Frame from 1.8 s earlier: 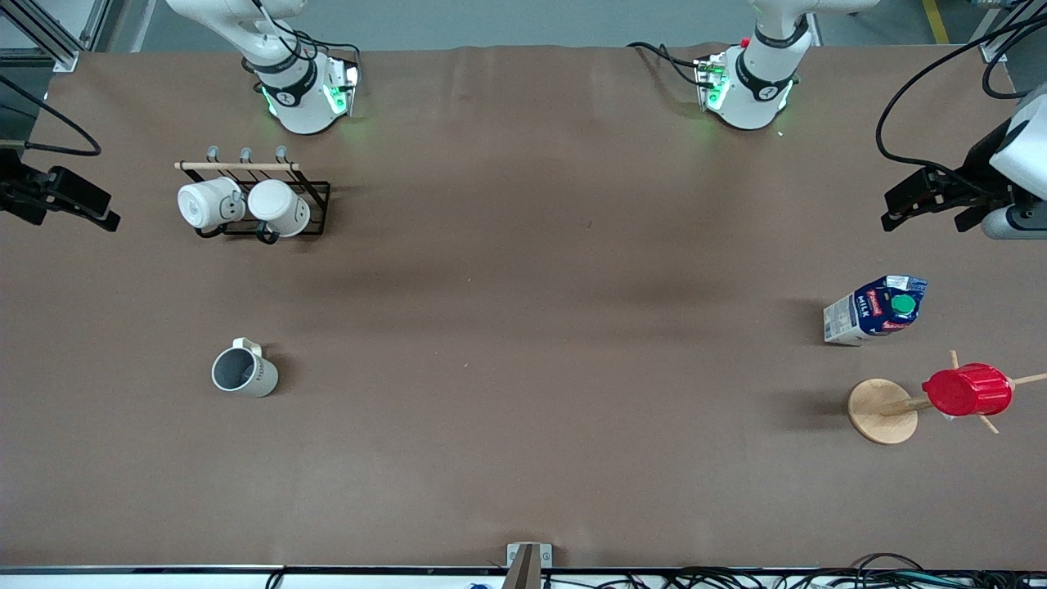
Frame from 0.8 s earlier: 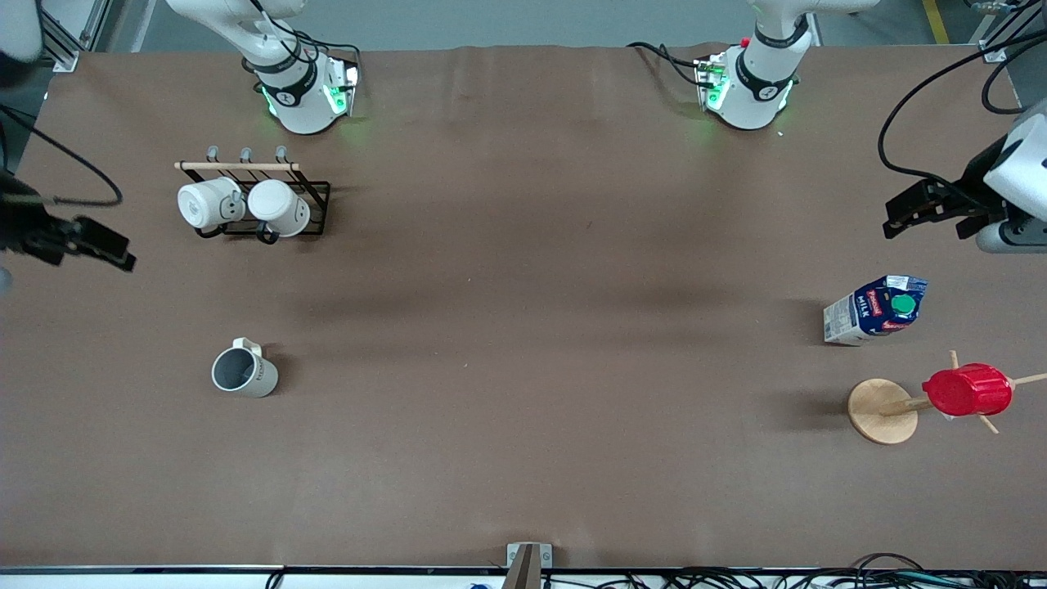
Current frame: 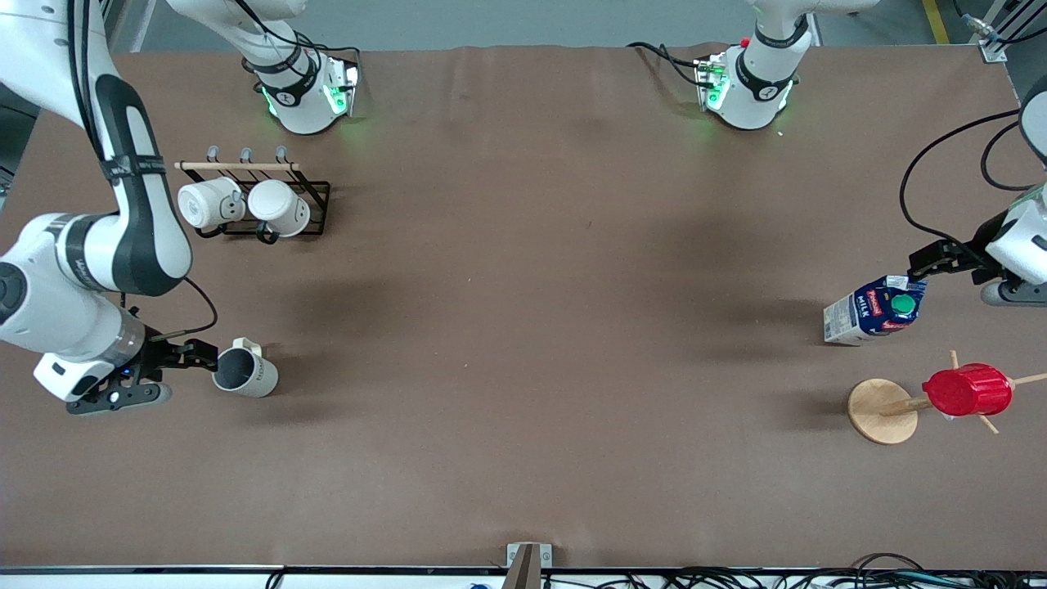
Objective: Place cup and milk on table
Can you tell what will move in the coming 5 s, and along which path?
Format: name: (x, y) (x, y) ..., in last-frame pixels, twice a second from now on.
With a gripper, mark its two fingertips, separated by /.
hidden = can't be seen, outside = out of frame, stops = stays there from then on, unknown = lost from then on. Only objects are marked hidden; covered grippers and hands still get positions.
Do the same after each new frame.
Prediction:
grey mug: (245, 370) (245, 370) (260, 363) (319, 336) (402, 312) (485, 302) (524, 305) stops
blue and white milk carton: (874, 311) (874, 311) (874, 311) (874, 311) (878, 315) (831, 321) (735, 312) (659, 303) (616, 302) hidden hidden
robot's left gripper: (913, 278)/(972, 279) (889, 293)/(944, 293) (876, 310)/(929, 311) (872, 313)/(920, 314) (889, 319)/(909, 319) (871, 322)/(889, 323) (751, 305)/(768, 306) (669, 299)/(684, 300) (619, 295)/(634, 295) (608, 296)/(623, 296) (589, 306)/(604, 306)
robot's right gripper: (163, 372)/(214, 364) (191, 380)/(237, 372) (216, 376)/(232, 373) (251, 353)/(253, 353) (385, 310)/(387, 310) (475, 297)/(477, 298) (507, 306)/(510, 306) (502, 310)/(523, 313) (374, 304)/(427, 323) (187, 283)/(242, 307) (53, 238)/(120, 250)

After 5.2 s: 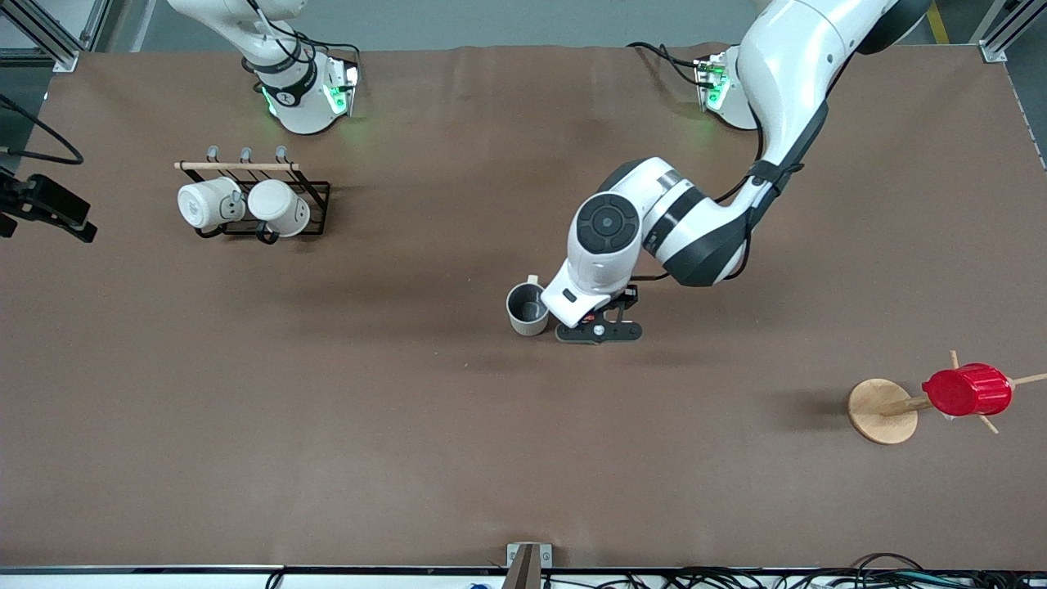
robot's left gripper: (585, 308)/(599, 308) (575, 305)/(589, 305) (578, 307)/(594, 307) (572, 307)/(602, 306) (563, 308)/(614, 306) (615, 323)/(672, 313) (723, 302)/(784, 296) (843, 240)/(906, 240) (892, 223)/(963, 222) (901, 215)/(972, 217) (884, 217)/(953, 216)

